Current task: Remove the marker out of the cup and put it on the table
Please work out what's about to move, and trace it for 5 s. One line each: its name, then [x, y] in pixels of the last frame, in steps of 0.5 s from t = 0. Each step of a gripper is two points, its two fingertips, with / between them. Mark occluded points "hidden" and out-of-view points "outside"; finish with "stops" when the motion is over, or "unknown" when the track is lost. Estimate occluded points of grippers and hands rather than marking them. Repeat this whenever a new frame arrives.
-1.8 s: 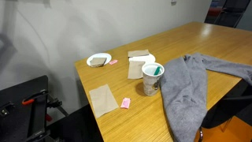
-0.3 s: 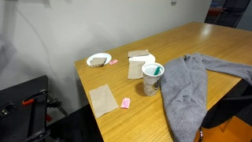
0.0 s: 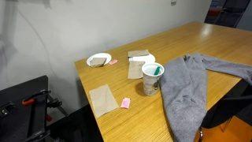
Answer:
gripper: outside outside [114, 20]/[106, 16] [115, 20]/[107, 16] [132, 18]/[121, 15] [140, 37]/[127, 30] [144, 53]/[131, 43] [147, 61]/[137, 53] [151, 66]/[143, 60] [152, 67]/[145, 63] [153, 69]/[146, 64]

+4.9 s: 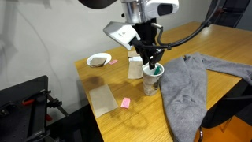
green-capped marker: [153, 79] [153, 79] hidden hidden hidden hidden [153, 68] [157, 45] [153, 24] [137, 22] [120, 26]
gripper: [153, 68]/[146, 64] [154, 72]/[149, 68] [157, 72]/[152, 69] [158, 72]/[153, 69] [158, 72]/[154, 70] [158, 70]/[156, 68] [157, 58]/[154, 56] [160, 32]/[157, 32] [159, 5]/[155, 5] [138, 5]/[135, 6] [122, 12]/[119, 12]

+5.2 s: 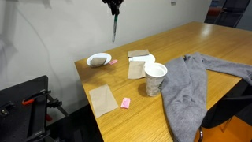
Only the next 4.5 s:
green-capped marker: [115, 28] [109, 34] [106, 37] [99, 45] [99, 53] [106, 58] [112, 64] [114, 70] [118, 77] [120, 79]
gripper: [118, 14]/[115, 14] [110, 22]/[108, 22] [110, 24]/[107, 24] [103, 34]/[100, 33] [103, 42]/[100, 41] [108, 47]/[106, 47] [115, 53]/[112, 53] [116, 61]/[113, 61] [116, 65]/[111, 66] [122, 58]/[109, 58]

